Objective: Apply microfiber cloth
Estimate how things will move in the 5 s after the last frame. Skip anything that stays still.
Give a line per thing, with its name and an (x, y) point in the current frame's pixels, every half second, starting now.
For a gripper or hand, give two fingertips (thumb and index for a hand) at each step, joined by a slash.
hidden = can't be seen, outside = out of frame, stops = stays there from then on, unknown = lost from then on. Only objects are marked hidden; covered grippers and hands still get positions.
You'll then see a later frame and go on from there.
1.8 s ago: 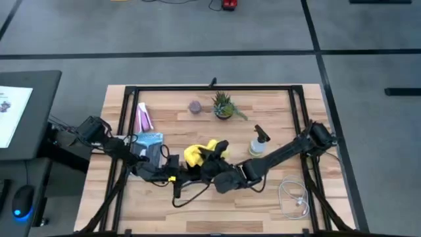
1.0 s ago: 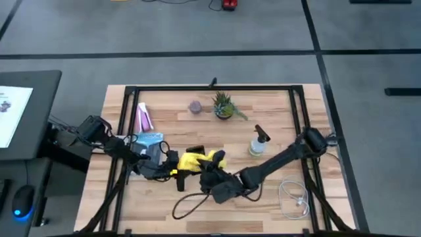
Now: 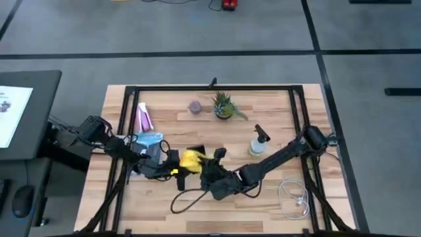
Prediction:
yellow microfiber cloth: (194, 161) (199, 157) (205, 164) (209, 165) (210, 172) (203, 168) (197, 168) (200, 164) (219, 168) (209, 169) (198, 166)
right gripper: (199, 157)/(197, 160) (204, 154)/(202, 157) (208, 164)/(206, 167) (212, 166)/(210, 168) (215, 173)/(213, 176) (207, 166)/(205, 169) (202, 165)/(200, 168) (205, 160)/(203, 163) (218, 164)/(215, 167) (211, 168)/(209, 171) (204, 165)/(202, 168)

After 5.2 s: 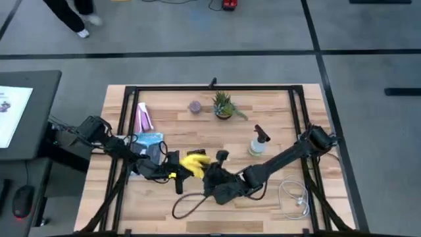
yellow microfiber cloth: (195, 165) (203, 176) (200, 175) (200, 170) (200, 164) (201, 159) (220, 165) (236, 165) (241, 166) (236, 168) (226, 171)
yellow notepad: hidden hidden hidden hidden hidden (25, 118) (16, 139) (16, 140) (14, 141) stops
black pen: hidden hidden hidden hidden hidden (13, 107) (9, 134) (13, 137) (16, 140) stops
right gripper: (202, 163)/(200, 166) (209, 176)/(207, 178) (203, 174)/(201, 176) (204, 168)/(202, 171) (205, 162)/(203, 165) (205, 157)/(203, 159) (221, 163)/(218, 165) (234, 163)/(232, 165) (239, 164)/(237, 166) (235, 166)/(233, 168) (225, 168)/(223, 170)
hand on the left: outside outside outside outside outside (21, 111)/(11, 115) (14, 134)/(5, 139) (16, 135)/(9, 139) (18, 138)/(12, 142) outside outside
hand on the right: outside outside outside outside outside (180, 31)/(184, 32) (170, 47)/(175, 49) (169, 47)/(173, 49) (168, 40)/(172, 42) (182, 34)/(186, 36) (206, 30)/(210, 32)

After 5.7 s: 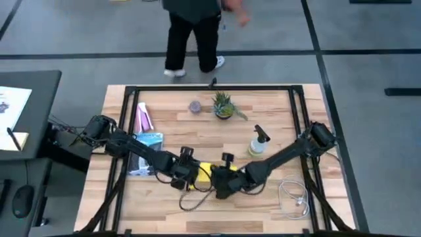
right gripper: (210, 170)/(209, 173) (207, 170)/(206, 172) (204, 169)/(204, 171) (202, 169)/(202, 171) (201, 169)/(201, 172) (200, 169)/(200, 171) (210, 172)/(210, 175) (208, 170)/(208, 173) (204, 167)/(204, 169) (207, 168)/(207, 171) (208, 176)/(207, 179)

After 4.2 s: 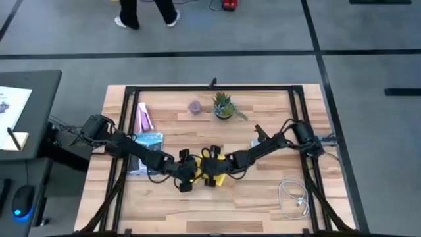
yellow microfiber cloth: (209, 169) (216, 173) (210, 182) (214, 170) (215, 176) (215, 178) (210, 174) (208, 168) (207, 159) stops
black smartphone: hidden (203, 182) hidden (196, 177) (193, 175) (191, 174) (191, 175) (194, 176) (198, 176) stops
left gripper: (201, 169)/(200, 174) (201, 171)/(200, 176) (201, 170)/(200, 174) (197, 170)/(196, 174) (191, 171)/(191, 175) (188, 171)/(188, 176) (189, 172)/(189, 176) (192, 173)/(191, 177) (197, 174)/(196, 178) stops
right gripper: (202, 165)/(202, 168) (210, 170)/(210, 173) (206, 180)/(206, 183) (211, 170)/(210, 172) (212, 173)/(211, 176) (210, 174)/(210, 177) (207, 171)/(207, 174) (205, 165)/(204, 168) (203, 157)/(202, 160) stops

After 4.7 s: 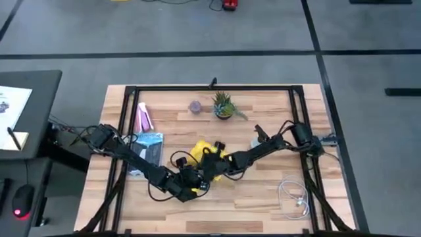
yellow microfiber cloth: (208, 160) (208, 159) (209, 159) (210, 167) (211, 179) (216, 166) (215, 165) (218, 162) (218, 167) (211, 166) (205, 166)
right gripper: (203, 159)/(203, 162) (204, 158)/(203, 161) (204, 158)/(204, 161) (206, 166)/(205, 168) (207, 177)/(205, 179) (210, 166)/(209, 169) (210, 166)/(209, 168) (213, 163)/(211, 165) (211, 166)/(210, 168) (205, 163)/(203, 166) (200, 162)/(199, 165)

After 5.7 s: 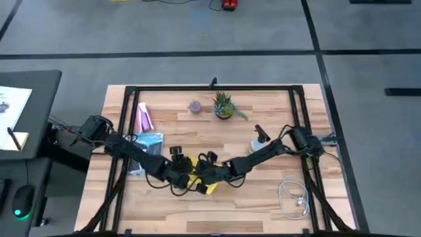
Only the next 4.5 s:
yellow microfiber cloth: (201, 174) (206, 178) (214, 181) (228, 182) (240, 184) (244, 185) (251, 186) (255, 187) stops
black smartphone: (193, 171) (198, 171) (201, 172) (202, 174) (203, 175) (200, 173) (199, 173) (202, 174) (201, 175) (199, 176)
left gripper: (192, 170)/(191, 174) (196, 169)/(194, 173) (199, 170)/(197, 174) (200, 171)/(198, 175) (201, 172)/(199, 176) (198, 171)/(196, 175) (197, 171)/(195, 175) (201, 172)/(198, 176) (202, 173)/(199, 178) (204, 176)/(198, 184)
right gripper: (195, 169)/(194, 172) (200, 173)/(199, 176) (207, 175)/(206, 178) (219, 176)/(218, 179) (229, 177)/(227, 180) (232, 178)/(230, 181) (227, 175)/(223, 178) (224, 174)/(219, 177) (223, 175)/(217, 179) (212, 172)/(208, 182)

